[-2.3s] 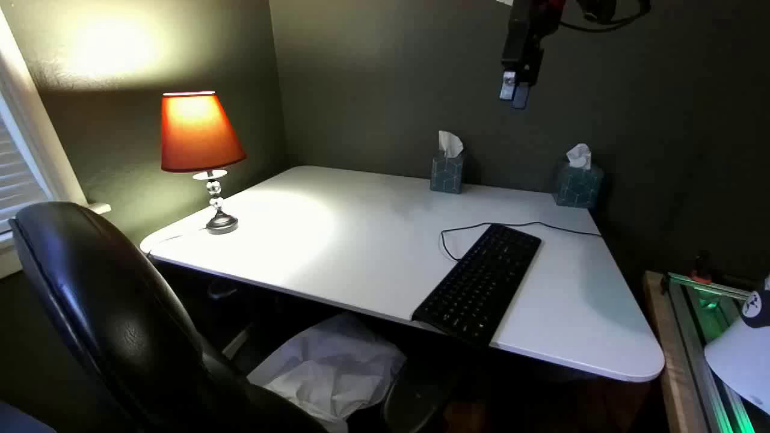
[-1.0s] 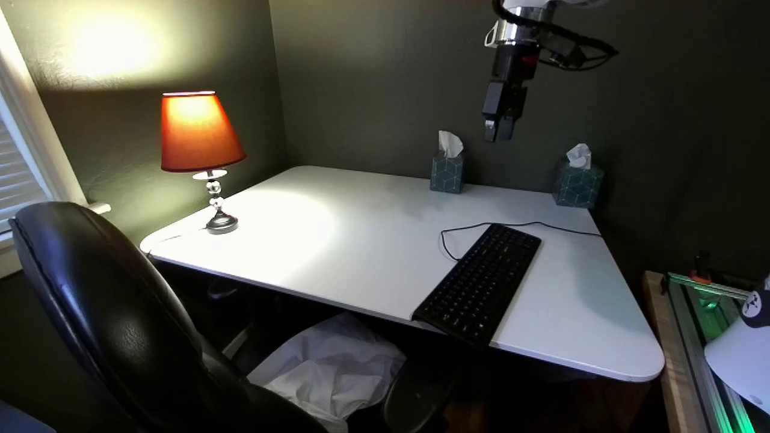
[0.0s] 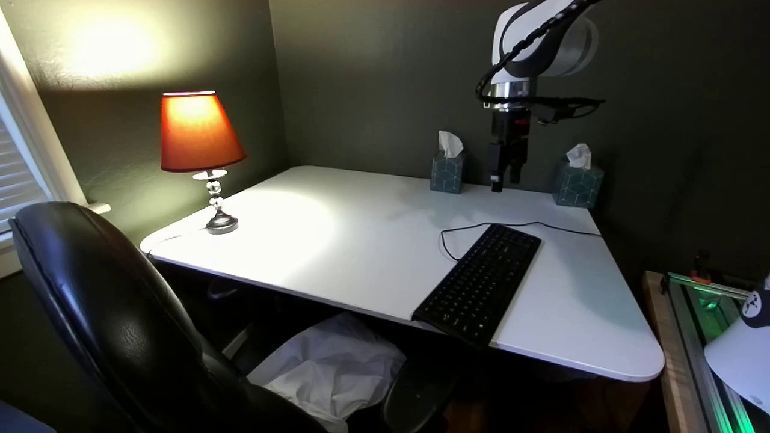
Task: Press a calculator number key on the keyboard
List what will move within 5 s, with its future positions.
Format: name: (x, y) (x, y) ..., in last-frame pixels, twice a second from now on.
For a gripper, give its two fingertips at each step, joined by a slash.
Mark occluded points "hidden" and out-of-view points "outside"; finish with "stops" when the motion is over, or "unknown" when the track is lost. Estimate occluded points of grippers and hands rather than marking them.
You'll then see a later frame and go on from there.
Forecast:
gripper: (514, 184)/(498, 192) (523, 193)/(508, 204) (527, 202)/(514, 213) (527, 215)/(522, 220) (527, 221)/(526, 221) (530, 223)/(530, 223) (529, 224)/(529, 224) (524, 230)/(524, 230) (519, 231)/(519, 232) stops

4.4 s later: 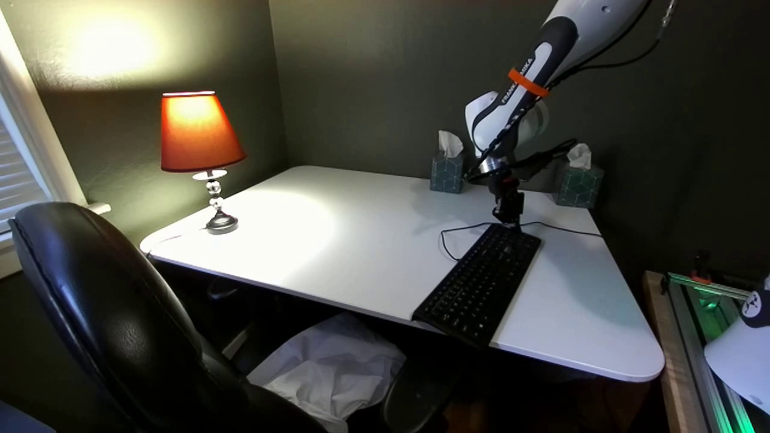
gripper: (517, 233)/(517, 233) (516, 235)/(516, 236) (516, 237)/(516, 237) (516, 237)/(516, 237) (516, 237)/(516, 237) (517, 237)/(516, 237) (517, 233)/(516, 234) (519, 228)/(515, 232) (524, 216)/(512, 228) (525, 205)/(510, 218) (527, 197)/(511, 209)

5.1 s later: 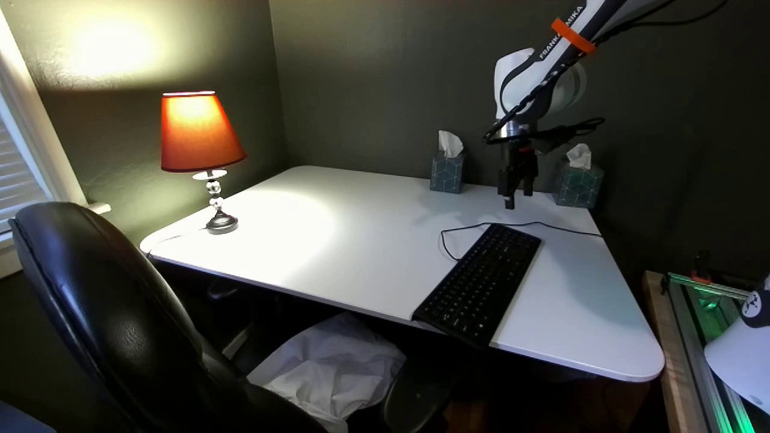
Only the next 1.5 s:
gripper: (527, 196)/(511, 208) (530, 190)/(513, 202) (534, 186)/(517, 197) (536, 182)/(518, 192)

